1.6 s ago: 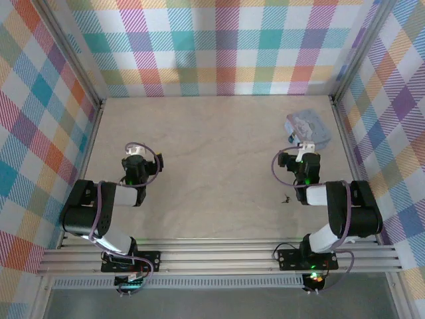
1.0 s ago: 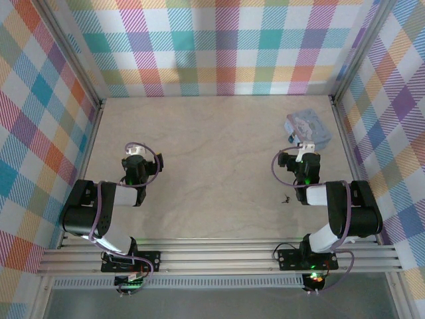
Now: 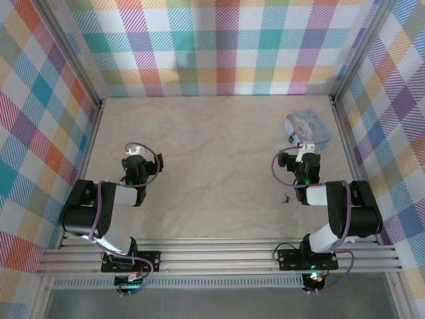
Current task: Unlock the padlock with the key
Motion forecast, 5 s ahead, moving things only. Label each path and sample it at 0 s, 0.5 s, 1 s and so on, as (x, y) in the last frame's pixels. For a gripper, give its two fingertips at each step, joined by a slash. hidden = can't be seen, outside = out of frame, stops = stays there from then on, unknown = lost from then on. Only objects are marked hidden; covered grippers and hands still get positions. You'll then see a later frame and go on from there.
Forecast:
light blue tin box: (308, 130) (308, 130) (307, 131) (304, 136) (286, 139) (257, 144) (240, 150) (237, 151) (231, 148) (209, 137) (200, 134)
small teal padlock: (291, 138) hidden hidden (289, 140) (275, 147) (253, 157) (239, 166) (236, 167) (231, 164) (213, 151) (206, 148)
robot's left gripper: (133, 157)/(155, 154) (132, 148)/(155, 146) (149, 147)/(169, 142) (173, 153)/(191, 149) (174, 155)/(192, 151) (169, 160)/(186, 153) (170, 160)/(187, 153) (192, 151)/(205, 145) (211, 152)/(221, 148) (190, 142)/(199, 137) (175, 142)/(187, 135)
robot's right gripper: (285, 151)/(308, 153) (285, 151)/(307, 153) (292, 119)/(315, 123) (283, 122)/(303, 122) (268, 133)/(284, 129) (226, 152)/(239, 144) (228, 143)/(245, 141) (246, 145)/(261, 151) (241, 144)/(252, 148) (216, 126)/(225, 128) (200, 124)/(213, 126)

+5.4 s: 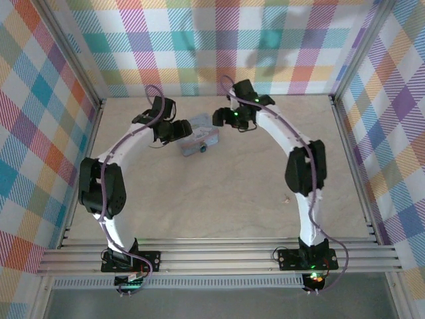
small keys on a ring: (286, 199) (286, 199) (286, 199) hidden hidden (244, 169) (239, 171) (238, 170) (232, 169) (226, 163) (224, 160)
robot's left gripper: (175, 137)/(188, 132) (205, 166)/(220, 166) (213, 170)/(227, 171) (213, 171)/(227, 171) (210, 174)/(224, 174) (215, 165)/(225, 161) (230, 160)/(237, 156) (234, 161)/(241, 159) (229, 161)/(237, 159) (225, 150)/(228, 152) (228, 153)/(228, 153)
robot's right gripper: (216, 123)/(232, 125) (261, 180)/(274, 183) (282, 192)/(296, 198) (284, 197)/(291, 200) (273, 189)/(274, 189) (253, 171)/(254, 171) (238, 172)/(239, 172) (238, 169)/(239, 169) (233, 169)/(233, 169) (227, 161)/(227, 161) (225, 162)/(226, 161)

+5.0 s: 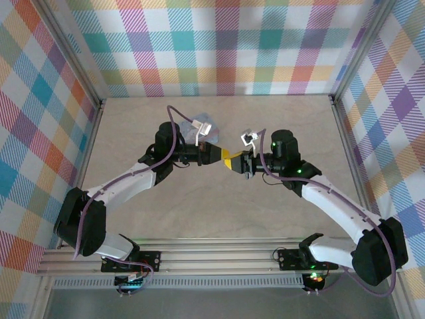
robot's left gripper: (228, 153)/(228, 153) (224, 150)/(224, 150) (227, 157)/(227, 157) (228, 159)/(228, 159) (228, 157)/(229, 157) (214, 144)/(218, 144) (224, 157)/(227, 157) (225, 157)/(227, 157) (223, 153)/(225, 152) (227, 153)/(228, 153) (227, 158)/(227, 158)
robot's right gripper: (225, 161)/(226, 161) (231, 161)/(237, 155) (226, 166)/(229, 162) (224, 165)/(226, 164) (224, 164)/(224, 164) (227, 159)/(228, 159) (228, 155)/(228, 155) (228, 155)/(228, 155) (228, 154)/(229, 154) (228, 155)/(228, 155) (230, 158)/(232, 157)

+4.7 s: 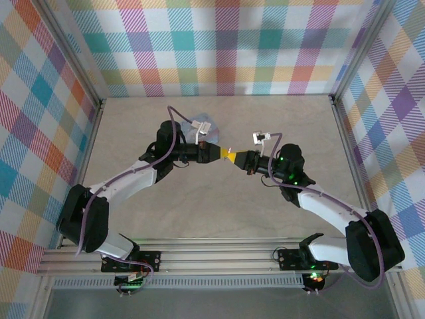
small keys on a ring: (227, 154) (228, 159) (228, 164) (229, 169) (230, 167) (229, 162) (226, 157) (225, 157) (225, 156) (223, 157) (210, 154)
robot's left gripper: (228, 154)/(228, 154) (226, 161)/(226, 161) (227, 162)/(227, 162) (229, 165)/(229, 165) (230, 165)/(230, 165) (215, 157)/(218, 157) (223, 152)/(225, 154) (224, 152)/(225, 153) (224, 155)/(225, 156) (224, 156)/(224, 156) (199, 150)/(199, 150)
robot's right gripper: (229, 155)/(229, 155) (236, 155)/(240, 155) (235, 157)/(238, 158) (234, 158)/(236, 158) (232, 160)/(232, 160) (233, 153)/(234, 153) (227, 149)/(227, 149) (226, 149)/(227, 148) (226, 146)/(226, 146) (225, 147)/(225, 147) (224, 141)/(232, 141)

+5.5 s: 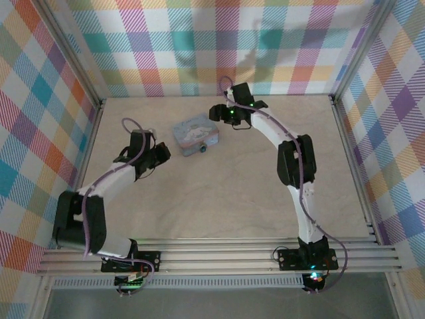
light blue tin box: (196, 134) (196, 135) (216, 144) (239, 154) (254, 160) (254, 160) (254, 159) (254, 157) (254, 156) (250, 158) (251, 159)
small teal padlock: (203, 148) (203, 149) (218, 158) (237, 170) (248, 177) hidden hidden hidden hidden hidden hidden
small keys on a ring: hidden hidden hidden hidden hidden hidden (213, 177) (214, 186) (214, 190) (220, 191) (228, 192)
robot's left gripper: (167, 152)/(167, 152) (171, 142)/(171, 142) (193, 144)/(193, 144) (228, 153)/(228, 153) (222, 150)/(222, 150) (210, 162)/(210, 162) (213, 183)/(213, 183) (212, 188)/(212, 188) (212, 192)/(212, 192) (218, 193)/(218, 193) (223, 194)/(223, 194)
robot's right gripper: (210, 116)/(222, 119) (207, 123)/(216, 124) (228, 141)/(238, 143) (264, 157)/(275, 161) (267, 165)/(278, 170) (250, 187)/(262, 189) (244, 179)/(255, 181) (244, 174)/(254, 176) (249, 174)/(254, 175) (249, 175)/(254, 176) (246, 178)/(251, 178)

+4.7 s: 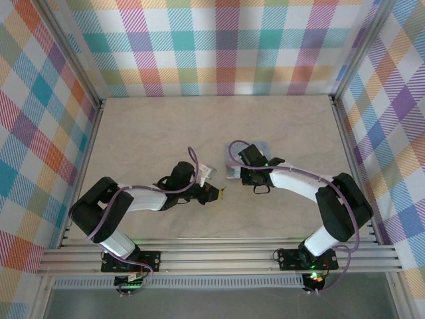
light blue tin box: (248, 159) (252, 159) (256, 164) stops
small keys on a ring: (223, 191) (232, 192) (241, 190) (248, 189) stops
robot's left gripper: (221, 193)/(221, 193) (230, 193)/(230, 193) (242, 192)/(242, 192) (246, 190)/(246, 190) stops
robot's right gripper: (246, 177)/(251, 177) (252, 175)/(257, 175) (258, 177)/(262, 179) (254, 180)/(259, 182) (254, 179)/(258, 181) stops

